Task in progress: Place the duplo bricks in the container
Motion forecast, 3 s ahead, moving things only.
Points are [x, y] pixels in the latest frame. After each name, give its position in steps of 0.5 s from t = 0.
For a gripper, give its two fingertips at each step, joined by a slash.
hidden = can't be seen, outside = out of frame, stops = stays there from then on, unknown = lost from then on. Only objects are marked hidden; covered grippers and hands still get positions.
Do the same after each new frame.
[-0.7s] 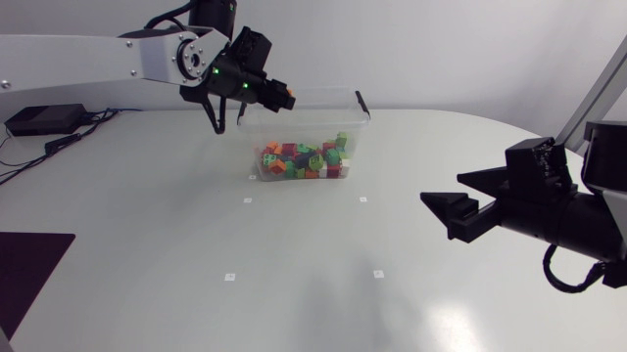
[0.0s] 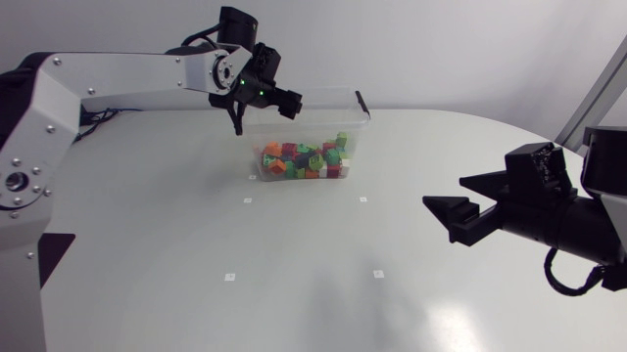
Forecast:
robot's left gripper: [271, 99]/[299, 110] [199, 62]/[239, 75] [147, 78]/[194, 92] [113, 101]/[167, 117] [86, 130]/[145, 145] [66, 162]/[127, 174] [71, 198]/[129, 205]
robot's right gripper: [419, 204]/[457, 186] [440, 191]/[484, 175] [470, 194]/[525, 182] [479, 207]/[536, 197] [485, 212]/[543, 204] [490, 213]/[550, 206] [489, 217]/[546, 213]

